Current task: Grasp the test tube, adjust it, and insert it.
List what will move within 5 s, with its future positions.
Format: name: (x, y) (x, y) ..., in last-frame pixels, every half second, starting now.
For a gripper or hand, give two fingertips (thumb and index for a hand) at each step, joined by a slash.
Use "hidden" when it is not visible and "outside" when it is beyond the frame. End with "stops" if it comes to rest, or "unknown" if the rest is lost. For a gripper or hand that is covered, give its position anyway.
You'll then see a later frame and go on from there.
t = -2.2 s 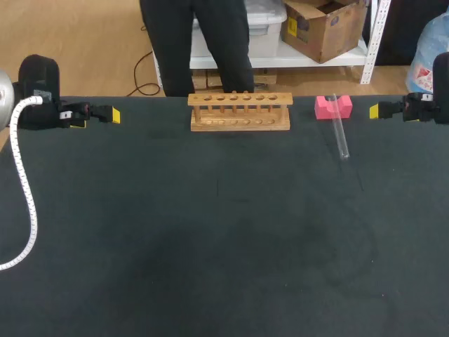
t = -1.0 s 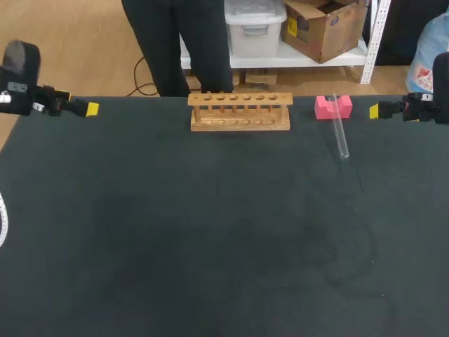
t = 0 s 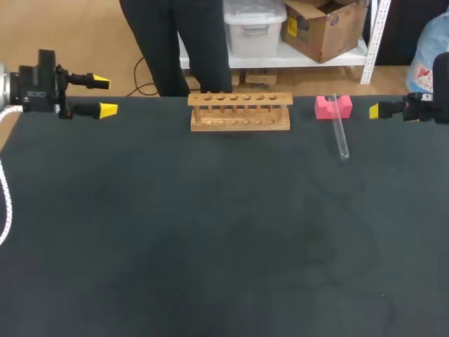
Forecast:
robot's left gripper: (110, 85)/(115, 107) (132, 81)/(135, 103) (146, 80)/(149, 101) stops
robot's right gripper: (372, 114)/(404, 116) (372, 114)/(404, 116) (372, 114)/(404, 116) (372, 114)/(404, 116) (372, 114)/(403, 116) (367, 101)/(401, 98) (337, 100)/(374, 97) (320, 104)/(360, 100) (326, 109)/(368, 103) (329, 118)/(370, 112) (328, 123)/(367, 116)

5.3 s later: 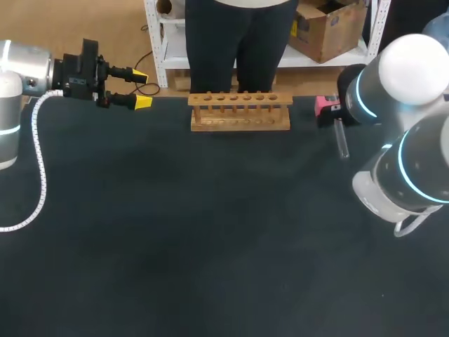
clear glass test tube: (340, 127) (340, 127) (340, 127) (339, 127) (339, 127) (341, 127) (342, 124) (343, 117) (344, 110) (329, 106) (304, 105)
robot's right gripper: (326, 123)/(363, 117) (324, 123)/(360, 118) (327, 123)/(354, 119) (331, 124)/(347, 122) (331, 127)/(347, 125) (334, 127)/(347, 125) (336, 126)/(344, 125) (336, 123)/(344, 122) (339, 110)/(348, 110) (327, 106)/(336, 105) (300, 107)/(309, 106)

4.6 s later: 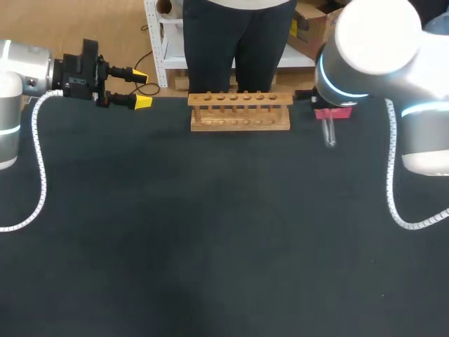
clear glass test tube: (325, 106) (299, 105) (287, 103) (278, 104) (269, 107) (264, 108) (260, 113) (261, 115) (265, 109) (284, 105) (294, 106)
human hand: outside outside outside outside outside outside outside outside (192, 36)/(191, 46) (237, 33)/(239, 45) (266, 28)/(268, 39)
robot's right gripper: (322, 106)/(331, 106) (295, 107)/(305, 106) (280, 105)/(289, 104) (274, 104)/(283, 103) (264, 109)/(273, 108) (259, 109)/(267, 108) (256, 111)/(264, 110) (256, 113)/(264, 112) (260, 106)/(268, 106) (279, 102)/(288, 102) (291, 103)/(301, 103)

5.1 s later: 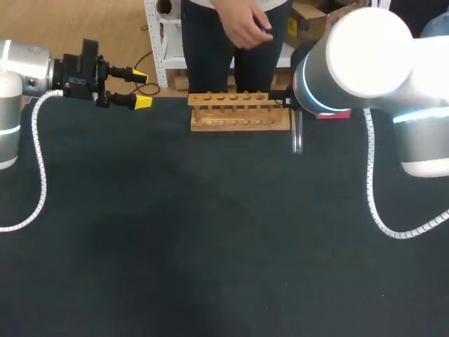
clear glass test tube: (295, 107) (295, 107) (295, 107) (295, 107) (295, 105) (290, 105) (282, 106) (273, 107) (266, 107) (259, 109) (259, 115)
human hand: (270, 27)/(272, 38) (280, 37)/(278, 50) (289, 47)/(284, 61) (299, 56)/(290, 73) (294, 50)/(288, 71) outside outside outside outside outside outside
robot's right gripper: (291, 104)/(301, 104) (292, 104)/(301, 104) (292, 104)/(301, 104) (292, 104)/(301, 105) (292, 105)/(301, 105) (292, 104)/(301, 104) (283, 105)/(293, 105) (267, 107)/(276, 107) (259, 110)/(267, 109) (255, 108)/(263, 108) (254, 113)/(262, 113)

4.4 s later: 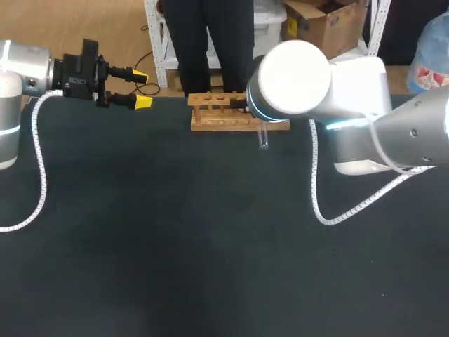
clear glass test tube: (260, 107) (259, 114) (259, 119) (259, 119) (268, 113) (279, 105) (297, 103) (302, 103) stops
robot's right gripper: (255, 108)/(264, 107) (254, 113)/(263, 112) (254, 116)/(262, 115) (255, 116)/(263, 115) (257, 112)/(266, 111) (274, 103)/(283, 103) (293, 99)/(302, 99) (300, 102)/(310, 102) stops

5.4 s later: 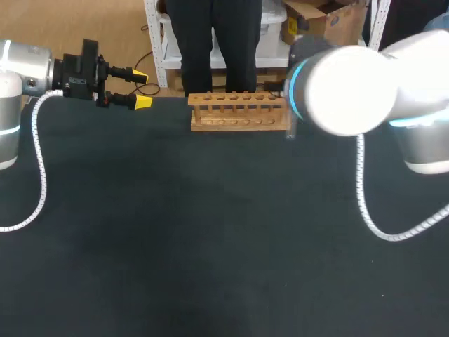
clear glass test tube: (293, 86) (277, 65) (269, 53) (267, 47) (265, 41) (266, 44) (266, 47) (266, 51) (266, 57) (265, 63) (264, 69)
robot's right gripper: (291, 88)/(301, 89) (271, 68)/(281, 69) (262, 53)/(272, 54) (256, 47)/(266, 48) (259, 46)/(268, 47) (262, 52)/(271, 52) (258, 53)/(267, 53) (261, 55)/(270, 55) (261, 58)/(270, 58) (260, 68)/(268, 68) (258, 75)/(267, 75)

